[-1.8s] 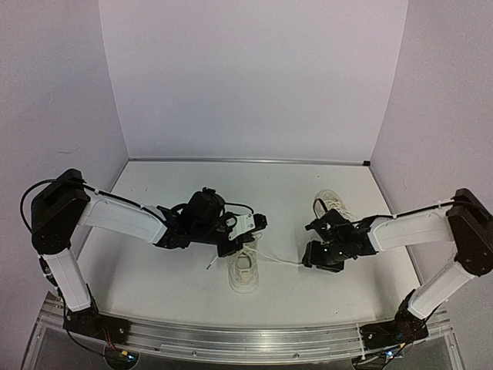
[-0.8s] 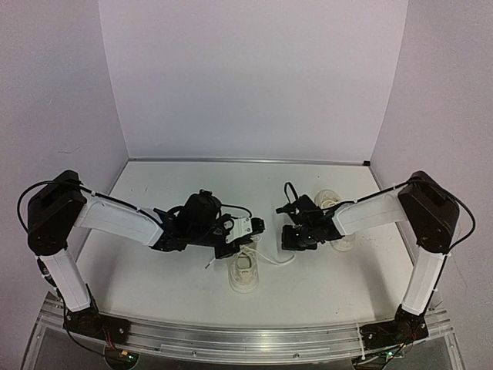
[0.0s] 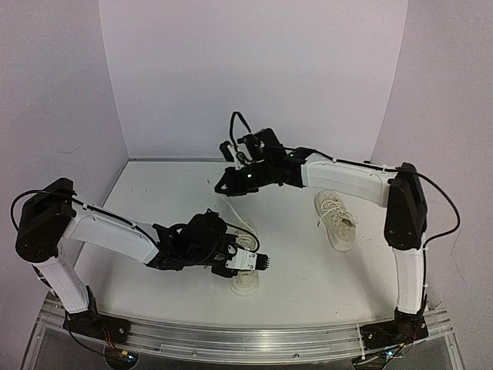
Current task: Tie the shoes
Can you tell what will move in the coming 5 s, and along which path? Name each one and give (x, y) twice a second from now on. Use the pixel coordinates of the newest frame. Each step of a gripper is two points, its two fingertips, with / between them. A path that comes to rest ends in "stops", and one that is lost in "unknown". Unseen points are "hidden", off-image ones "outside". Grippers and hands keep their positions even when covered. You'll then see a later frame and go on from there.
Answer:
white shoelace: (240, 234) (228, 242) (229, 248) (230, 253) stops
left gripper: (240, 269)/(240, 269) (242, 280)/(242, 280) (240, 276)/(240, 276) (239, 271)/(239, 271) (235, 264)/(235, 264) (236, 262)/(236, 262) (236, 260)/(235, 259) (239, 248)/(234, 243) (230, 250)/(225, 245) (216, 258)/(211, 254) (202, 267)/(198, 264)
right gripper: (216, 190)/(216, 190) (183, 222)/(183, 222) (222, 217)/(222, 215) (266, 210)/(266, 207) (265, 242)/(265, 238) (253, 251)/(254, 245) (249, 253)/(249, 248) stops

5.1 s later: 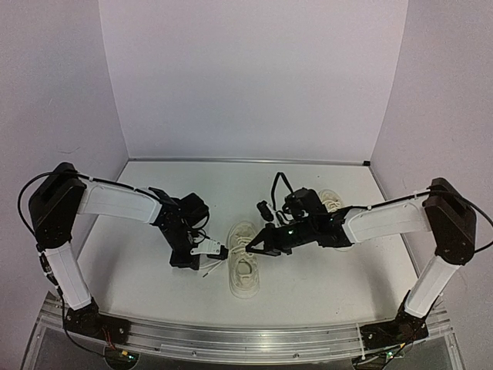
white shoelace: (230, 253) (234, 248) (237, 251) (241, 257) (244, 261) stops
left gripper: (199, 268)/(196, 266) (200, 241)/(199, 241) (224, 256)/(224, 256) (254, 282)/(254, 282) (280, 297)/(280, 297) (289, 278)/(288, 276) (283, 272)/(279, 264) (229, 239)/(232, 235) (228, 245)/(228, 241) (238, 241)/(239, 238) (240, 241)/(240, 238)
right gripper: (246, 251)/(246, 248) (246, 247)/(246, 245) (246, 245)/(246, 243) (246, 242)/(246, 241) (246, 240)/(246, 238) (246, 238)/(246, 237) (241, 240)/(241, 238) (223, 246)/(223, 243) (220, 240)/(220, 238) (234, 231)/(233, 228) (247, 240)/(244, 238)

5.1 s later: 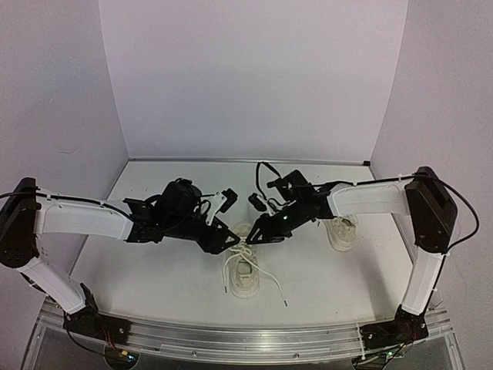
left gripper: (240, 241)/(240, 238) (236, 249)/(237, 246) (232, 250)/(232, 248) (230, 248)/(230, 247) (230, 248)/(230, 247) (229, 248)/(229, 247) (225, 245)/(223, 241) (227, 234)/(220, 223) (232, 258)/(227, 249) (231, 265)/(228, 258) (228, 267)/(227, 262)
right gripper: (249, 244)/(246, 241) (247, 247)/(244, 245) (244, 250)/(241, 247) (247, 253)/(244, 250) (247, 254)/(246, 251) (250, 245)/(249, 243) (253, 248)/(251, 246) (250, 247)/(249, 245) stops

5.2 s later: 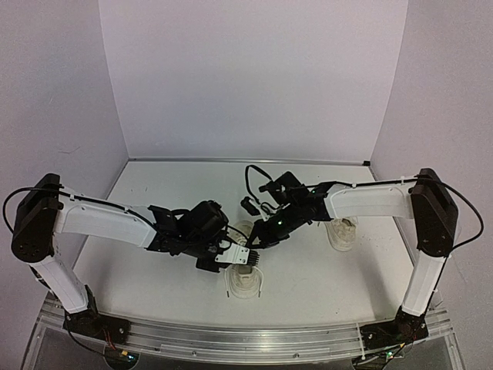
left gripper: (226, 268)/(226, 264) (229, 266)/(229, 264) (234, 269)/(234, 267) (239, 261)/(239, 260) (238, 258)/(238, 257) (238, 258)/(238, 257) (237, 259)/(237, 257) (236, 260)/(236, 258) stops
right gripper: (247, 248)/(246, 247) (247, 248)/(246, 247) (247, 248)/(246, 247) (248, 248)/(247, 246) (250, 247)/(248, 246) (250, 247)/(249, 245) (250, 247)/(249, 245) (250, 244)/(249, 241) (253, 238)/(253, 234) (256, 241)/(256, 236) (255, 246)/(255, 241)

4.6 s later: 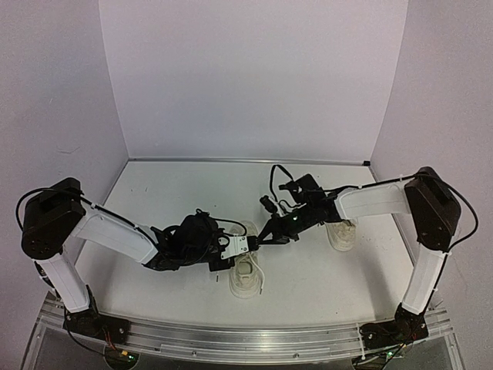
left gripper: (235, 263)/(235, 261) (235, 263)/(235, 262) (235, 264)/(235, 262) (236, 264)/(236, 263) (237, 264)/(237, 262) (237, 264)/(237, 262) (237, 264)/(237, 262) (230, 263)/(231, 257) (231, 248)/(228, 241) (237, 240)/(234, 235) (238, 238)/(237, 236)
right gripper: (256, 244)/(256, 240) (255, 246)/(254, 241) (253, 248)/(252, 243) (250, 251)/(249, 246) (250, 251)/(249, 246) (249, 251)/(248, 248) (249, 251)/(248, 249) (250, 247)/(249, 245) stops

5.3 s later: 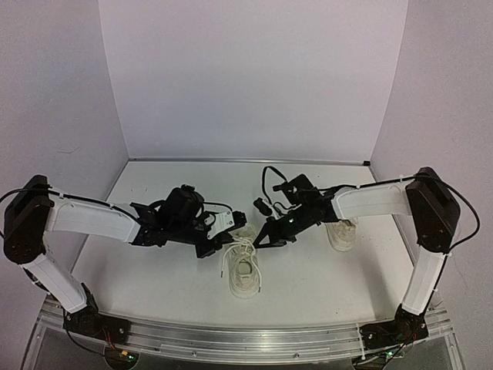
left gripper: (233, 240)/(233, 238) (227, 240)/(226, 238) (220, 240)/(220, 238) (219, 240)/(218, 238) (221, 243)/(216, 233) (220, 251)/(214, 235) (229, 263)/(225, 247) (232, 262)/(229, 247) (234, 258)/(231, 250) (225, 250)/(224, 248) (220, 251)/(219, 250)
right gripper: (253, 247)/(253, 246) (262, 250)/(261, 248) (268, 254)/(267, 251) (271, 253)/(270, 251) (267, 249)/(266, 245) (260, 233)/(257, 228) (258, 244)/(255, 240) (254, 253)/(251, 249) stops

